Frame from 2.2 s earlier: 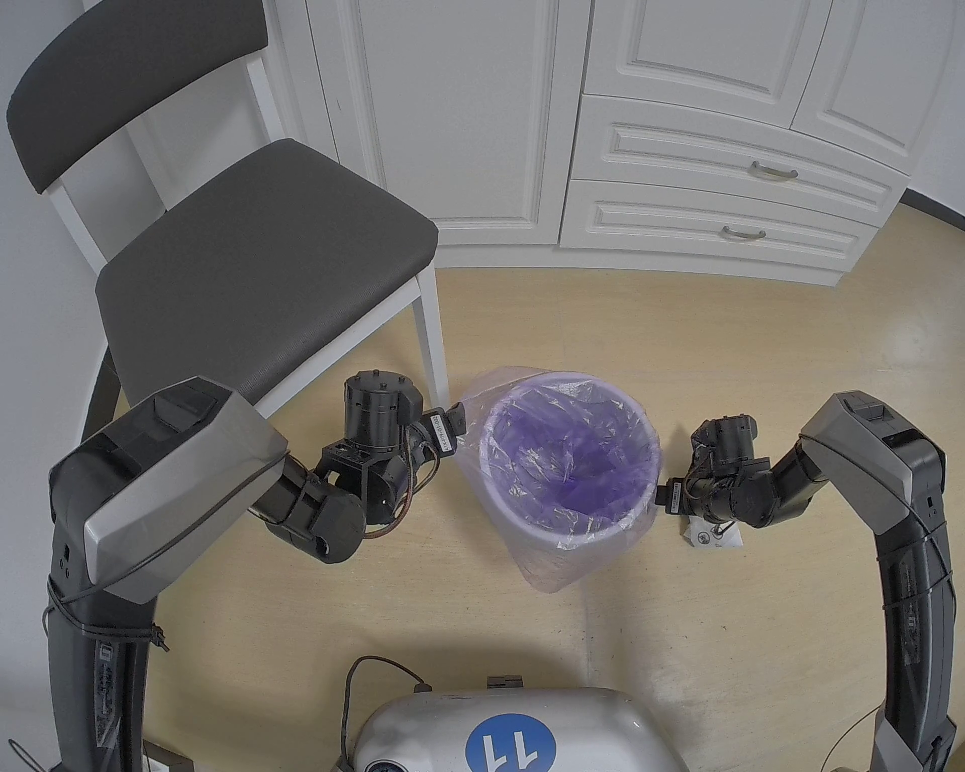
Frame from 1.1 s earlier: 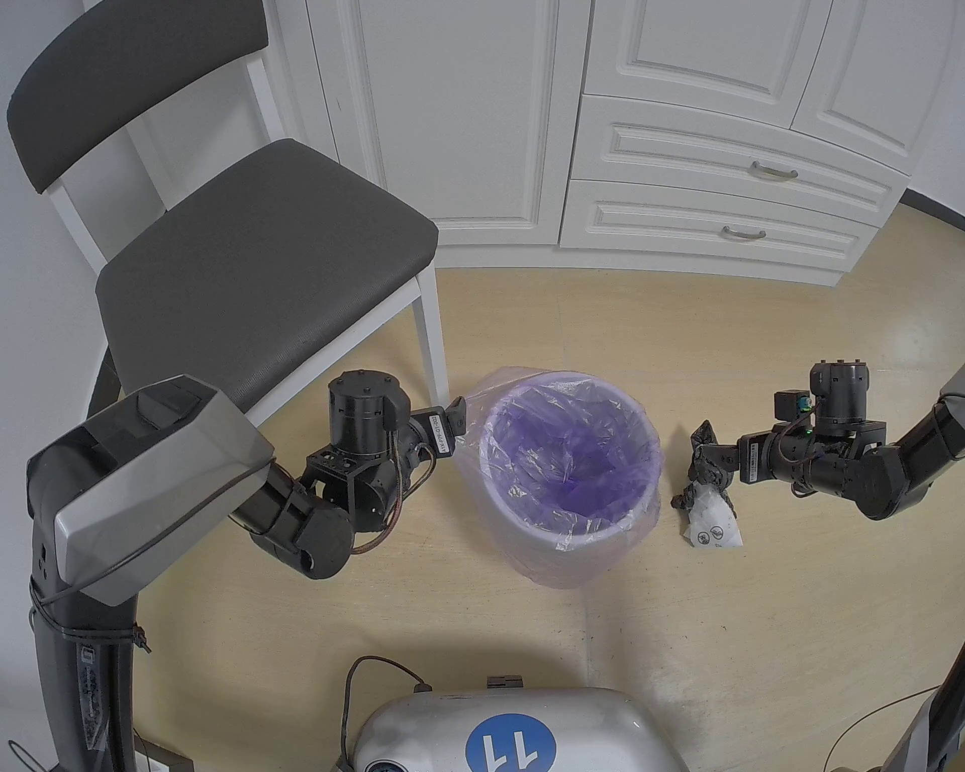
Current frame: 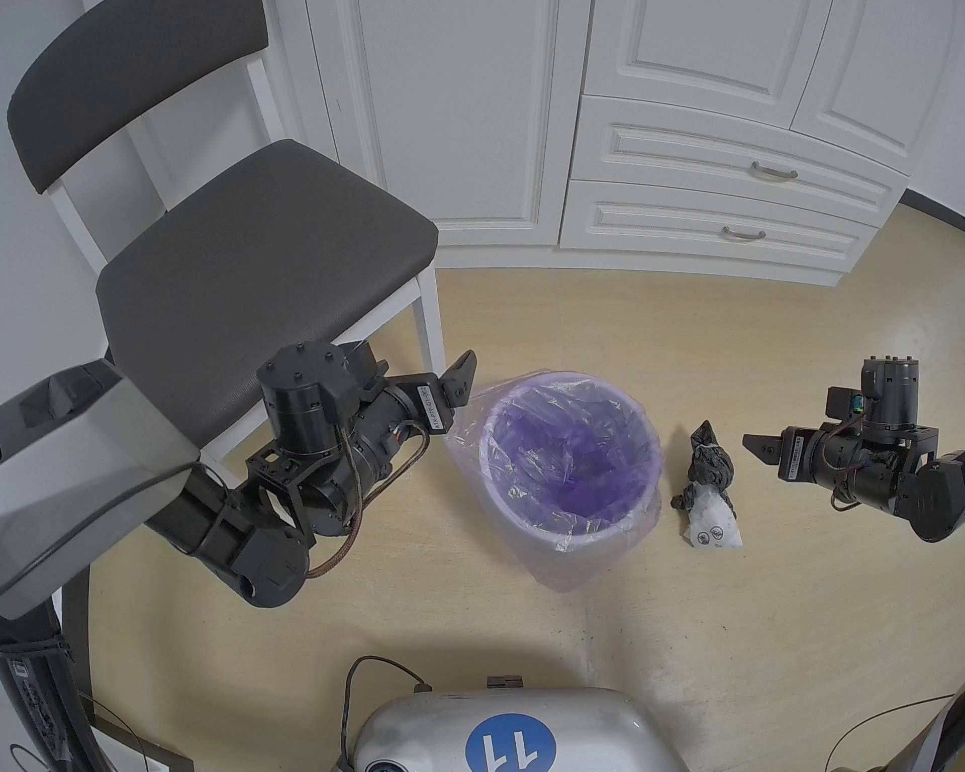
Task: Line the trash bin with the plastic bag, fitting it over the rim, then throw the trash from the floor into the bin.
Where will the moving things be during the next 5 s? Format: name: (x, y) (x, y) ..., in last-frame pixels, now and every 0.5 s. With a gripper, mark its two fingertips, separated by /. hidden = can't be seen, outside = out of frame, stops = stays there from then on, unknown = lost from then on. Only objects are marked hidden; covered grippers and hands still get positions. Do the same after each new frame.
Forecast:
robot's left gripper: (388, 371)/(470, 362) (391, 431)/(469, 433) (399, 451)/(466, 447) (399, 480)/(463, 475) (395, 482)/(459, 475) (372, 478)/(442, 478) (368, 456)/(441, 458) (367, 448)/(440, 449) stops
robot's right gripper: (747, 441)/(806, 444) (740, 444)/(799, 448) (728, 453)/(785, 460) (720, 469)/(776, 475) (705, 483)/(762, 489) (673, 541)/(734, 532) (620, 585)/(683, 565) (590, 588)/(652, 571) (563, 608)/(625, 589) (565, 581)/(609, 573) (607, 572)/(610, 572)

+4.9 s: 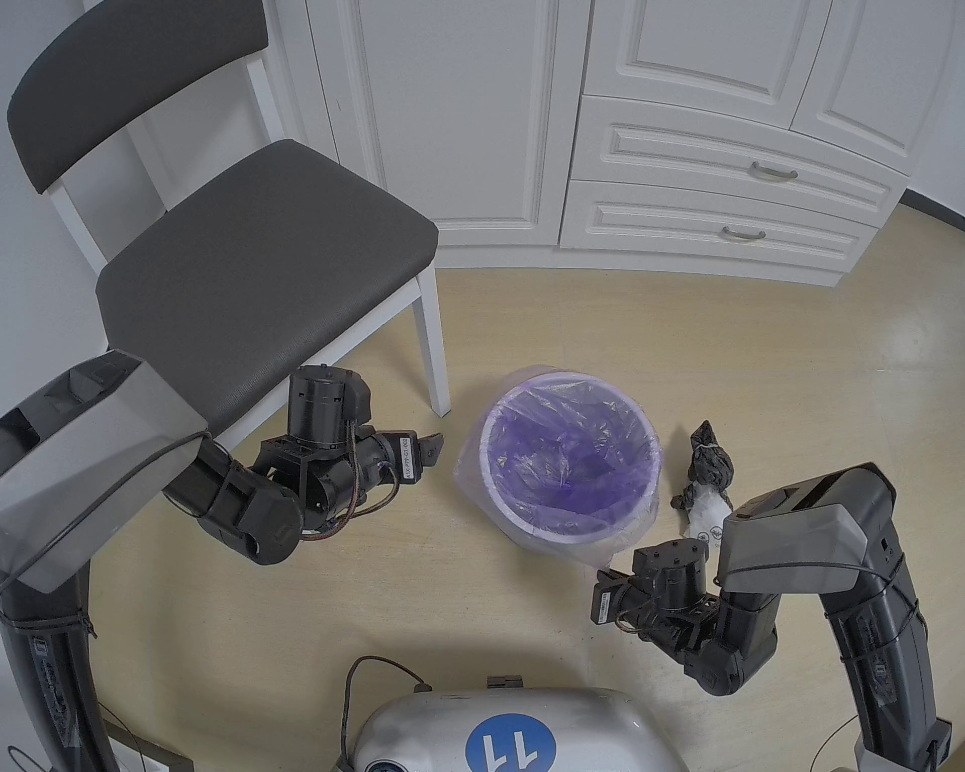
robot's right gripper: (601, 575)/(604, 574) (647, 553)/(650, 553) (590, 598)/(647, 575) (555, 581)/(614, 563) (586, 559)/(589, 558) (615, 544)/(618, 544) (617, 527)/(619, 527) (601, 530)/(637, 525) (601, 540)/(655, 532) (617, 545)/(671, 527) (660, 516)/(716, 494)

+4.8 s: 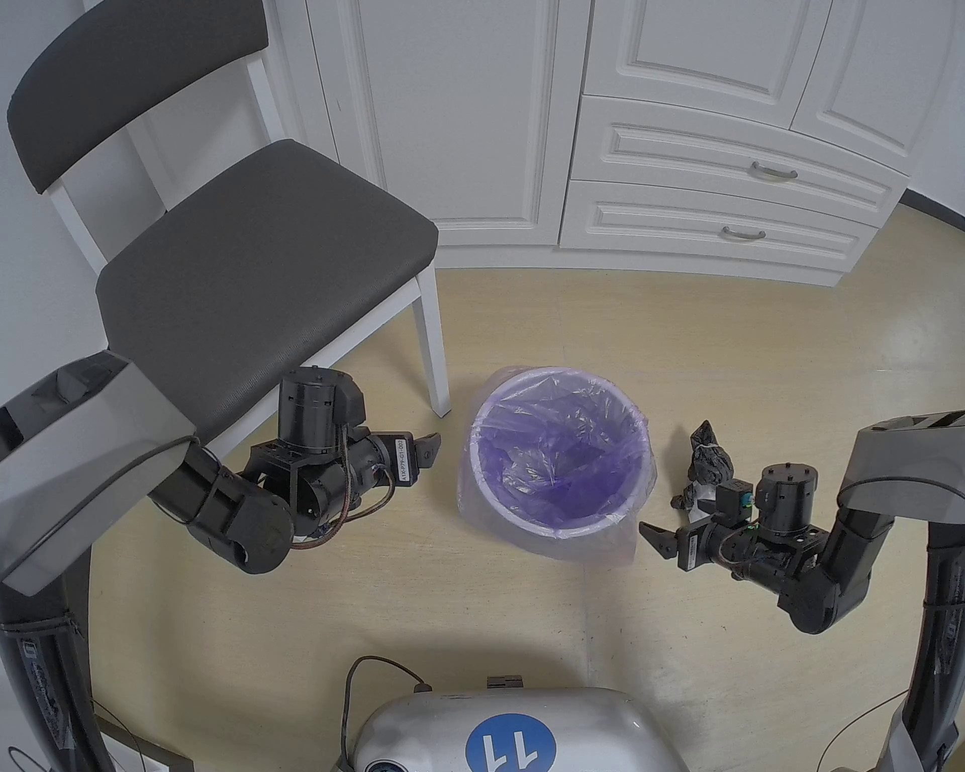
robot's left gripper: (360, 441)/(435, 442) (350, 431)/(430, 440) (339, 416)/(425, 430) (314, 406)/(404, 418) (281, 432)/(374, 447) (245, 439)/(337, 448) (222, 419)/(315, 424) (215, 414)/(308, 423) stops
robot's right gripper: (644, 527)/(699, 506) (683, 510)/(743, 488) (730, 534)/(794, 507) (763, 479)/(825, 473) (767, 479)/(828, 475) (756, 464)/(816, 465) (716, 464)/(767, 470) (694, 501)/(742, 506) (683, 518)/(730, 522) (675, 518)/(722, 522) (673, 520)/(718, 526)

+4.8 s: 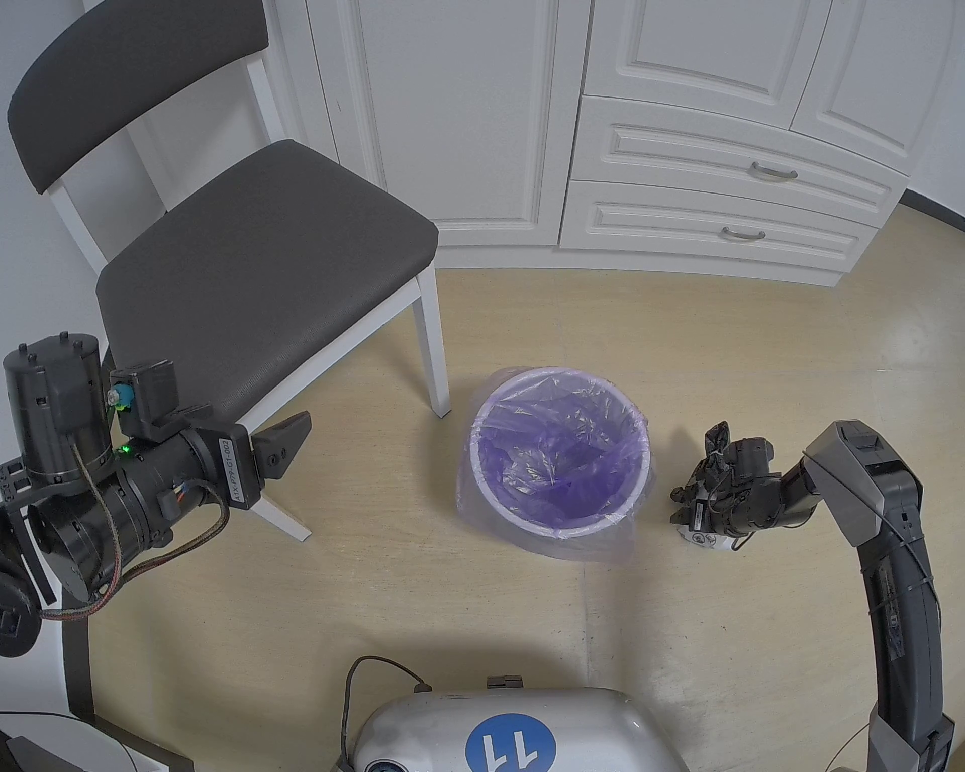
crumpled black and white wrapper: (710, 489) (713, 489) (716, 489) (718, 489) (729, 488) (747, 481) (760, 447) (770, 398) (742, 354) (714, 310) (670, 301)
robot's left gripper: (213, 414)/(306, 423) (214, 415)/(307, 424) (216, 416)/(309, 427) (216, 418)/(309, 429) (210, 411)/(303, 420) (192, 393)/(285, 403) (176, 380)/(270, 390) (168, 374)/(261, 383) (155, 358)/(248, 366) stops
robot's right gripper: (674, 522)/(720, 527) (672, 520)/(717, 526) (676, 513)/(721, 520) (692, 519)/(711, 522) (706, 525)/(711, 526) (714, 511)/(718, 514) (743, 487)/(748, 490) (742, 440)/(747, 443) (738, 424)/(744, 427) (672, 374)/(679, 376) (612, 346)/(621, 348)

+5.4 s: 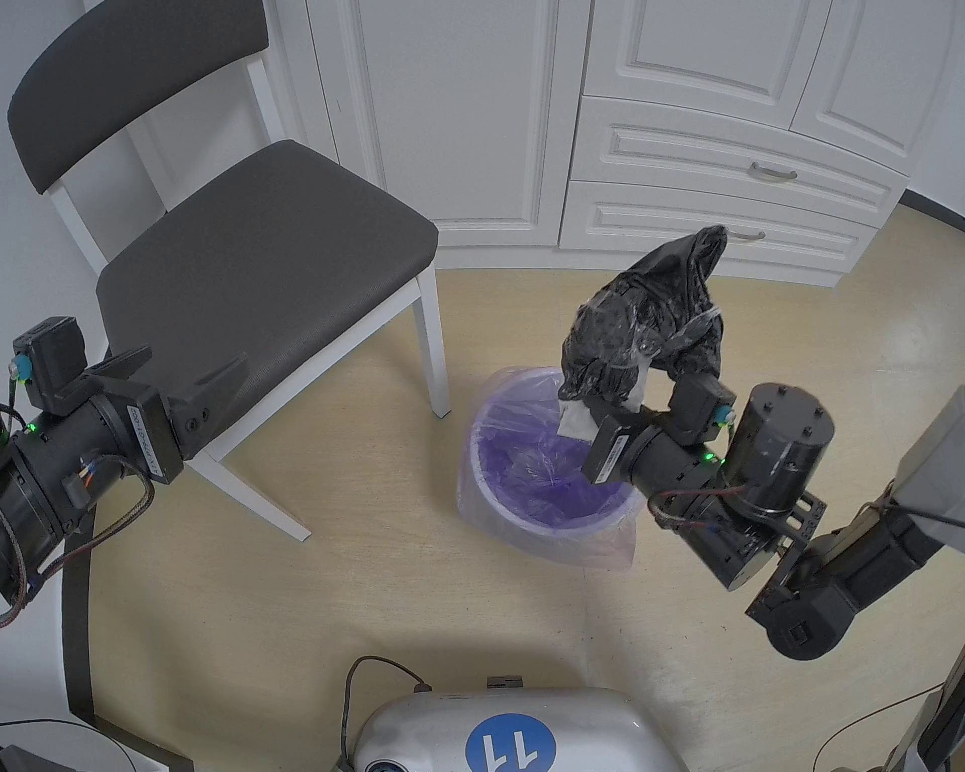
crumpled black and white wrapper: (641, 330) (600, 377) (603, 398) (599, 415) (594, 432) (590, 449) (586, 436) (583, 439) (580, 453) (580, 454) (589, 442)
robot's left gripper: (152, 356)/(245, 367) (148, 354)/(240, 363) (148, 353)/(240, 363) (147, 353)/(239, 363) (139, 348)/(230, 356) stops
robot's right gripper: (583, 386)/(592, 386) (556, 420)/(564, 419) (567, 433)/(574, 433) (562, 465)/(569, 464) (568, 502)/(575, 500) (563, 490)/(570, 489) (561, 470)/(568, 469) (563, 473)/(570, 473) (555, 503)/(562, 502) (555, 495)/(562, 494) (565, 483)/(572, 482)

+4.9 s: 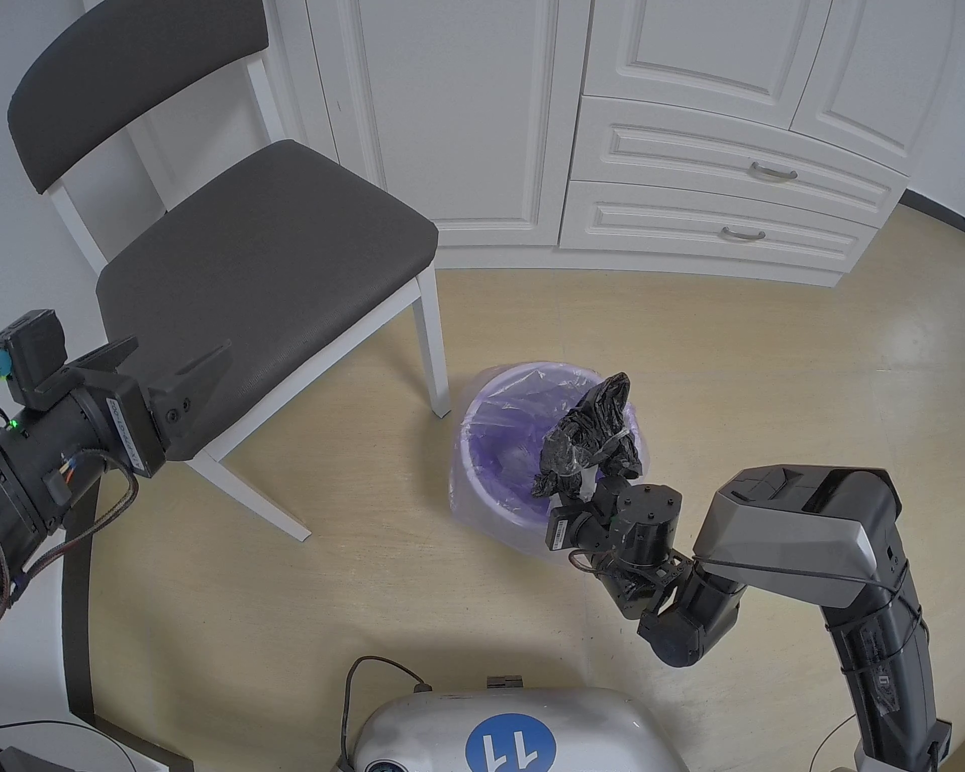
crumpled black and white wrapper: (588, 442) (590, 441) (591, 440) (592, 439) (590, 439) (588, 424) (583, 418) (550, 437) (526, 452) stops
robot's left gripper: (138, 346)/(229, 354) (124, 334)/(213, 339) (119, 332)/(208, 337) (122, 333)/(211, 338) (130, 334)/(220, 341) (136, 332)/(227, 339) (143, 338)/(235, 347) (145, 340)/(237, 349) (147, 344)/(240, 354) (148, 370)/(240, 385) (91, 364)/(178, 385)
robot's right gripper: (562, 485)/(570, 484) (567, 482)/(574, 481) (568, 473)/(575, 473) (571, 475)/(578, 474) (566, 478)/(573, 477) (562, 456)/(569, 456) (550, 456)/(569, 456) (525, 453)/(593, 452) (538, 443)/(608, 441) (632, 421)/(703, 414) (740, 413)/(807, 408)

